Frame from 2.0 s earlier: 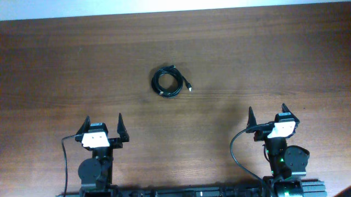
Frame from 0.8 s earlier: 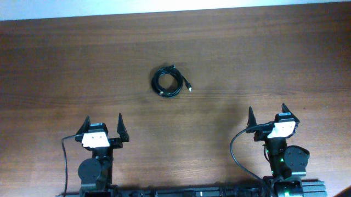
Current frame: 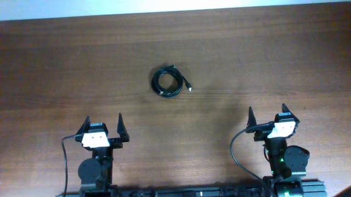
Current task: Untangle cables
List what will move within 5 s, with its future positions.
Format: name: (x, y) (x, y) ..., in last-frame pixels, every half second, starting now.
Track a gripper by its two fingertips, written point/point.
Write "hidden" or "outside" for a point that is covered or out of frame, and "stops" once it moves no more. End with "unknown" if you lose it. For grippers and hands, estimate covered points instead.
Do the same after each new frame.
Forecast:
left gripper: (88, 115)/(120, 113) (88, 115)/(120, 113) (88, 115)/(120, 113) (88, 115)/(120, 113) (88, 115)/(120, 113) (88, 115)/(120, 113) (88, 115)/(120, 113) (87, 115)/(119, 113) (85, 115)/(118, 112) (78, 112)/(115, 111) (83, 88)/(123, 95)

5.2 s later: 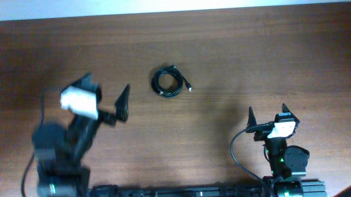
black cable with gold plugs: (168, 82) (168, 82) (168, 82) (168, 82) (167, 78) (158, 74) (143, 76) (143, 76) (142, 77) (152, 69) (156, 66)
black cable coil with silver plug: (169, 82) (169, 82) (169, 82) (169, 82) (168, 78) (159, 74) (144, 76) (144, 76) (143, 78) (154, 70) (159, 68)
left gripper: (90, 73)/(129, 84) (135, 63)/(152, 72) (162, 62)/(164, 70) (162, 72)/(162, 80) (163, 69)/(162, 77) (162, 58)/(160, 66) (158, 54)/(156, 62) (144, 61)/(142, 67) (135, 66)/(134, 71) (141, 57)/(139, 62) (145, 50)/(144, 55)

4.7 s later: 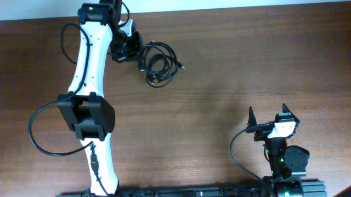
black cable with gold plugs: (159, 62) (155, 69) (152, 76) (151, 78) (151, 78) (153, 69) (157, 59) (160, 48) (155, 28) (165, 11) (151, 11)
black cable coil with silver plug: (161, 64) (157, 70) (153, 77) (152, 78) (152, 78) (156, 74) (161, 69) (166, 63) (163, 58) (167, 60) (167, 60)
left gripper: (143, 49)/(142, 55) (146, 50)/(145, 56) (150, 50)/(148, 57) (149, 60)/(146, 67) (149, 67)/(146, 72) (146, 54)/(143, 58) (141, 35)/(140, 39) (137, 16)/(137, 20) (121, 3)/(122, 4) outside outside

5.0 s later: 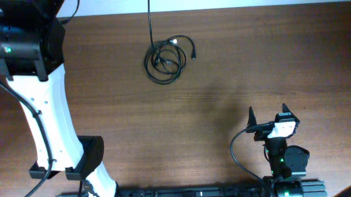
black cable with gold plugs: (151, 11) (101, 21) (52, 32) (49, 34) (48, 35) (47, 36) (38, 41) (38, 41) (38, 41) (39, 41) (42, 41)
left gripper: outside outside (36, 16)/(37, 20) (37, 19)/(37, 23) (45, 32)/(43, 37) (46, 38)/(44, 44) (42, 39)/(40, 44) (47, 22)/(48, 27) (44, 18)/(46, 24) (56, 35)/(55, 42) (72, 18)/(73, 25)

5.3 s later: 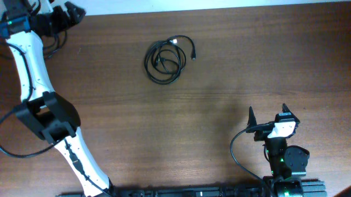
left gripper: (81, 8)/(84, 14) (137, 28)/(138, 38) (181, 45)/(181, 57) (181, 46)/(180, 58) (179, 47)/(179, 59) (179, 48)/(177, 60) (181, 53)/(179, 64) (181, 54)/(178, 65) (177, 55)/(175, 66) stops

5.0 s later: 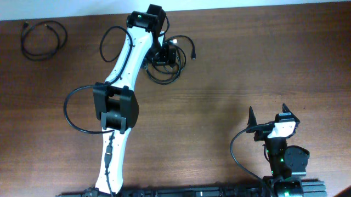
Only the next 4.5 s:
left gripper: (175, 55)/(173, 67) (175, 55)/(173, 67) (175, 55)/(173, 67) (175, 54)/(173, 65) (172, 50)/(170, 60) (166, 54)/(166, 64) (175, 69)/(173, 78) (176, 64)/(174, 75) (178, 53)/(176, 64) (175, 45)/(175, 57)

